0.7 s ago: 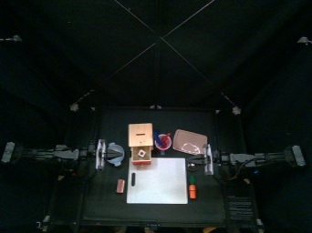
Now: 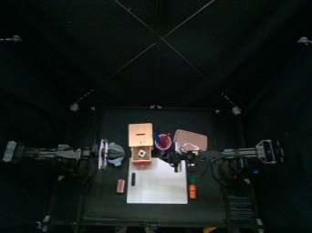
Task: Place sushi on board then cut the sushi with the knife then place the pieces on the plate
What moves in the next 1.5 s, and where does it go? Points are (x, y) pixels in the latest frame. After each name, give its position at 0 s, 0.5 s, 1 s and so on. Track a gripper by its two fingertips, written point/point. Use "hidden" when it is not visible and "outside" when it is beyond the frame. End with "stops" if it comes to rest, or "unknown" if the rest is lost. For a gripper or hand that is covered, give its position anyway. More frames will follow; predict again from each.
robot's right gripper: (161, 160)/(161, 157) (153, 162)/(151, 150) (155, 162)/(151, 152) (147, 159)/(140, 150)

